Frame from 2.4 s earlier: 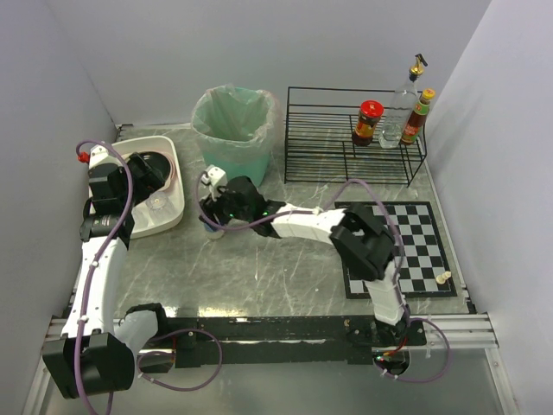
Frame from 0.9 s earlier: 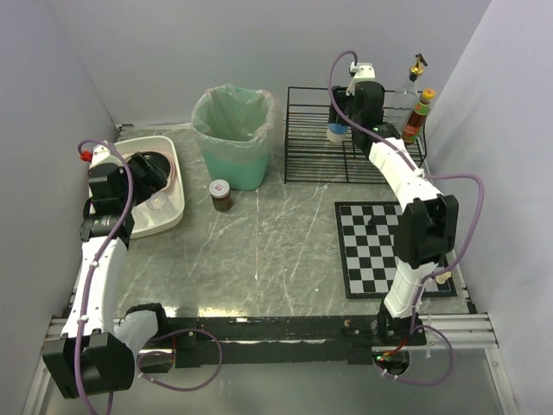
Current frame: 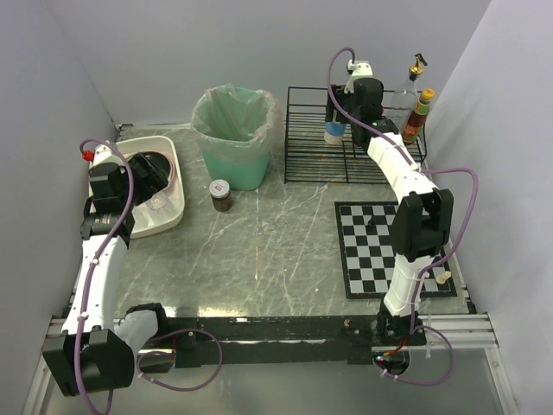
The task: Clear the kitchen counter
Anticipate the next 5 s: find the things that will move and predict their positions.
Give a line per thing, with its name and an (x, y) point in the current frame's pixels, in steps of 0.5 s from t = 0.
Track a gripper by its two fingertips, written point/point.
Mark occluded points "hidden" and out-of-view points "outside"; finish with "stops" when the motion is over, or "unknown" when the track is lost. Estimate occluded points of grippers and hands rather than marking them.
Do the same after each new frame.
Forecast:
brown jar with white lid: (220, 195) (220, 195) (220, 195) (220, 195) (220, 195) (220, 195) (220, 195) (220, 195) (220, 195) (220, 195) (240, 200)
robot's right gripper: (328, 108)/(350, 107) (328, 101)/(355, 97) (282, 126)/(310, 115) (265, 166)/(292, 158) (235, 180)/(260, 172) (209, 191)/(234, 182) (210, 197)/(235, 189) (207, 197)/(232, 190) (209, 196)/(229, 190) (210, 195)/(228, 190) (232, 213)/(249, 204)

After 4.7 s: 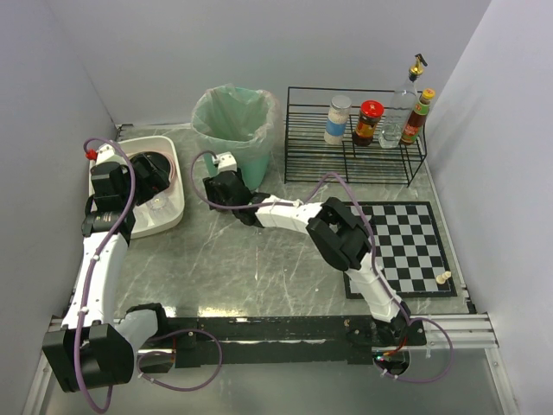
brown jar with white lid: (220, 195) (255, 204) (294, 140) (303, 118) (307, 120) stops
robot's right gripper: (211, 197)/(229, 191) (248, 218)/(265, 208) (292, 136)/(313, 131) (294, 112)/(314, 108) (297, 117)/(317, 112) (299, 121)/(317, 116) (297, 121)/(317, 116) (295, 117)/(320, 111) (292, 86)/(323, 76) (298, 134)/(329, 121) (322, 203)/(351, 195)

